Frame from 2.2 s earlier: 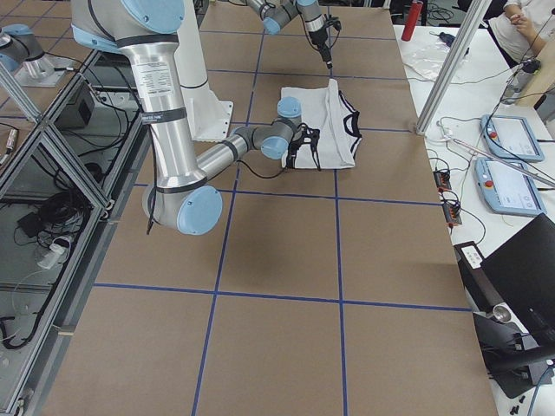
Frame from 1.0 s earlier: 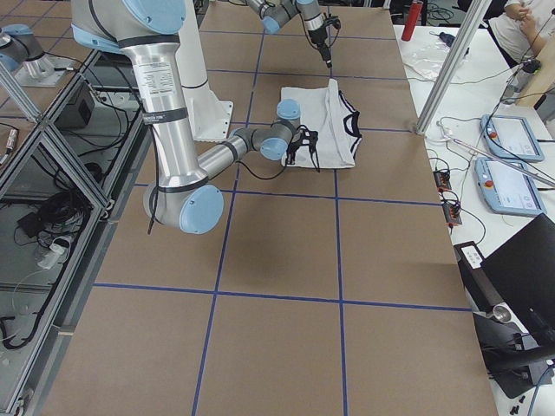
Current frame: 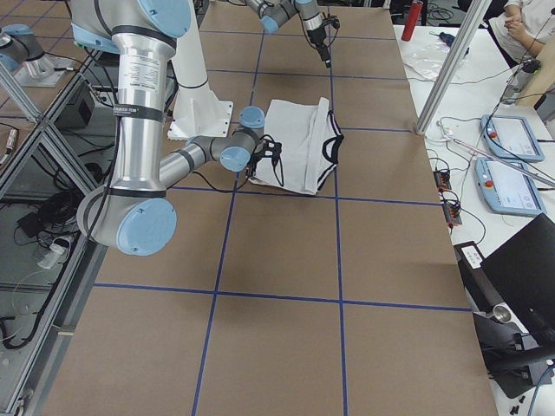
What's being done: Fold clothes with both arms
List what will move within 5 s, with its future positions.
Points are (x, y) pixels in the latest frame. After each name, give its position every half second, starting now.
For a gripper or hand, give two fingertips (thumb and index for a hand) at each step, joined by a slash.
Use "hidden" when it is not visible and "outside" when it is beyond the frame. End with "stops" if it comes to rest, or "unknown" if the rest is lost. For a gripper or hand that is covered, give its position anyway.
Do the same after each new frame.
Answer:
light grey shirt with black trim: (297, 147) (270, 155) (266, 156) (264, 157) (263, 157) (263, 157) (263, 157) (263, 157) (264, 155) (270, 151) (281, 143)
hand on the left: (512, 21)/(512, 29) (507, 23)/(503, 29) (504, 25)/(499, 31) (501, 27)/(496, 32) stops
hand on the right: (513, 23)/(506, 24) (509, 29)/(501, 31) (507, 31)/(498, 34) stops
robot's left gripper: (324, 61)/(328, 68) (323, 61)/(327, 68) (317, 63)/(321, 69) (282, 82)/(287, 89) (256, 98)/(261, 106) (257, 103)/(263, 111) (260, 104)/(265, 112) (262, 107)/(267, 114) (265, 111)/(267, 112) (276, 106)/(277, 107) (300, 99)/(301, 99)
robot's right gripper: (252, 174)/(252, 174) (214, 172)/(214, 172) (208, 160)/(206, 169) (245, 138)/(239, 158) (265, 131)/(259, 152) (269, 131)/(263, 152) (270, 132)/(264, 153) stops

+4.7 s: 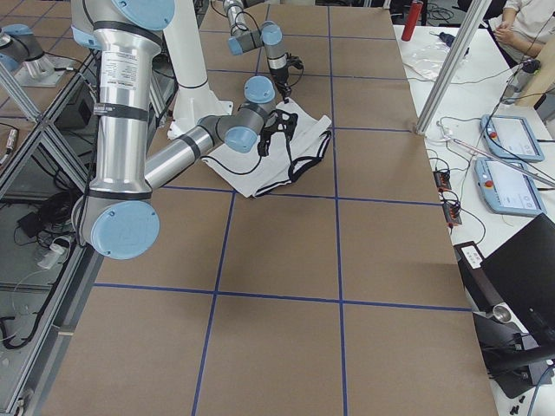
light grey shirt with black trim: (271, 149) (287, 140) (302, 132) (314, 130) (319, 130) (323, 129) stops
hand on the left: (500, 28)/(494, 33) (500, 28)/(494, 33) (500, 28)/(494, 33) (500, 28)/(494, 33) (500, 28)/(494, 33) (501, 27)/(495, 33) (506, 21)/(503, 27) (511, 15)/(512, 22) (515, 11)/(518, 18) stops
hand on the right: (504, 31)/(495, 34) (504, 31)/(495, 34) (504, 31)/(495, 34) (504, 31)/(495, 34) (504, 31)/(495, 34) (504, 31)/(496, 33) (510, 24)/(502, 27) (517, 17)/(509, 20) (521, 12)/(513, 16) stops
robot's left gripper: (284, 103)/(285, 104) (309, 97)/(310, 97) (329, 95)/(330, 95) (348, 102)/(348, 102) (366, 106)/(366, 106) (370, 104)/(373, 107) (369, 86)/(375, 93) (346, 67)/(349, 74) (327, 58)/(330, 65) (323, 60)/(325, 66) (322, 61)/(324, 68)
robot's right gripper: (273, 132)/(266, 153) (274, 132)/(267, 154) (274, 133)/(267, 154) (274, 134)/(267, 155) (275, 134)/(268, 155) (275, 131)/(269, 153) (279, 129)/(274, 150) (283, 128)/(280, 146) (283, 121)/(282, 134) (280, 125)/(280, 137) (277, 131)/(277, 143)

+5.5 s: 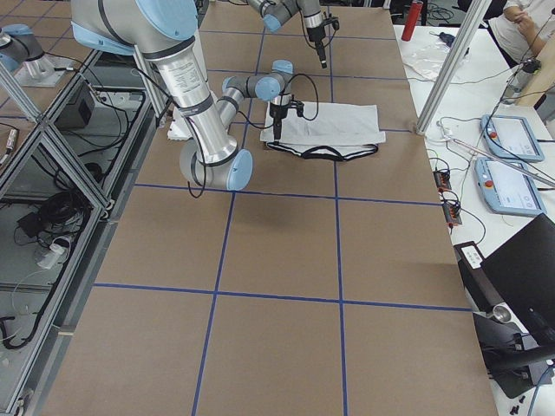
robot's right gripper: (275, 135)/(276, 145) (275, 133)/(276, 143) (273, 134)/(274, 144) (272, 136)/(273, 146) (274, 142)/(275, 153) (275, 155)/(277, 166) (293, 139)/(296, 150) (315, 132)/(319, 143) (322, 134)/(327, 145) (323, 141)/(329, 152) (328, 158)/(335, 169)

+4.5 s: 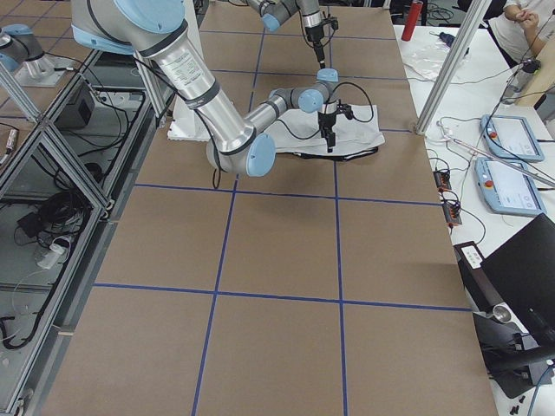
robot's left gripper: (320, 63)/(322, 69) (320, 62)/(323, 68) (320, 62)/(322, 68) (298, 76)/(302, 81) (270, 93)/(276, 99) (265, 96)/(272, 103) (269, 98)/(275, 105) (269, 100)/(274, 106) (269, 102)/(273, 107) stops
robot's right gripper: (323, 142)/(329, 152) (328, 159)/(335, 170) (334, 146)/(341, 159) (323, 126)/(329, 141) (308, 114)/(312, 132) (303, 112)/(306, 130) stops

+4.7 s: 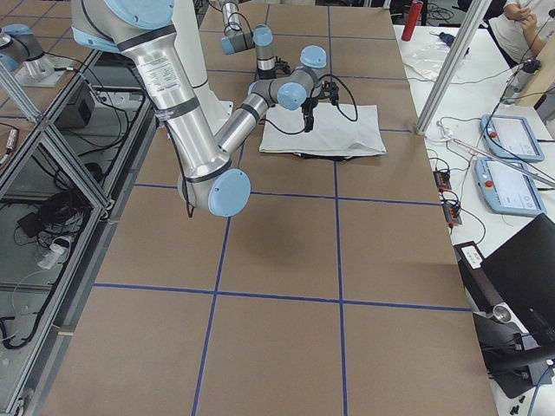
light grey shirt with black trim: (323, 130) (322, 130) (321, 129) (321, 129) (320, 129) (320, 128) (320, 128) (319, 128) (318, 128) (317, 127) (306, 124)
hand on the left: (516, 10)/(519, 16) (516, 10)/(519, 16) (516, 10)/(519, 16) (516, 9)/(518, 16) (515, 9)/(518, 16) (515, 9)/(517, 16) (515, 9)/(518, 16) (515, 11)/(516, 18) (515, 13)/(515, 21) stops
hand on the right: (526, 10)/(519, 13) (525, 10)/(519, 13) (524, 10)/(518, 13) (523, 10)/(517, 13) (522, 10)/(515, 14) (520, 10)/(513, 14) (523, 11)/(516, 15) (522, 14)/(514, 17) (520, 17)/(512, 20) stops
robot's left gripper: (269, 103)/(273, 107) (271, 103)/(271, 104) (269, 101)/(269, 101) (268, 101)/(268, 101) (268, 100)/(268, 100) (268, 100)/(268, 100) (268, 100)/(268, 100) (268, 100)/(268, 100) (268, 99)/(268, 100) (264, 96)/(264, 96) (245, 86)/(245, 86)
robot's right gripper: (304, 113)/(307, 131) (303, 113)/(306, 131) (288, 110)/(286, 128) (274, 119)/(264, 133) (270, 132)/(258, 144) (270, 139)/(258, 150) (270, 140)/(258, 150) (268, 142)/(261, 148) (267, 140)/(266, 141) (265, 130)/(264, 131) (250, 116)/(249, 117)

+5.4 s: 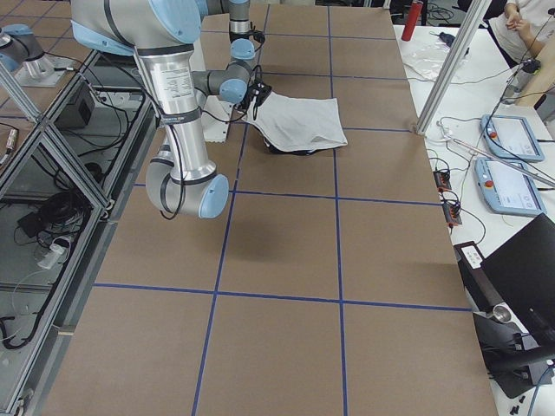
light grey shirt with black trim: (297, 122) (303, 124) (308, 124) (312, 124) stops
hand on the left: (515, 16)/(512, 25) (515, 16)/(513, 24) (505, 17)/(502, 23) (494, 18)/(489, 23) (490, 21)/(484, 26) (493, 27)/(488, 33) (494, 26)/(489, 32) (498, 28)/(493, 34) (502, 30)/(498, 36) (517, 32)/(518, 37) (532, 34)/(537, 39)
hand on the right: (519, 22)/(509, 24) (518, 21)/(509, 23) (516, 30)/(507, 33) (513, 41)/(504, 43) (511, 47)/(502, 48) (511, 46)/(501, 47) (507, 43)/(498, 43) (506, 39)/(498, 39) (506, 36)/(498, 36) (519, 37)/(512, 38) (531, 38)/(525, 41)
robot's left gripper: (241, 79)/(241, 79) (265, 80)/(266, 80) (296, 79)/(297, 79) (318, 83)/(319, 83) (323, 73)/(334, 76) (321, 61)/(328, 66) (336, 29)/(337, 36) (340, 3)/(335, 13) outside outside outside
robot's right gripper: (247, 111)/(246, 112) (277, 110)/(276, 111) (306, 113)/(305, 115) (324, 115)/(322, 117) (337, 110)/(326, 124) (338, 109)/(329, 125) (343, 137)/(339, 155) (344, 184)/(346, 207) (322, 225)/(328, 252) (314, 238)/(318, 266) (305, 252)/(307, 282)

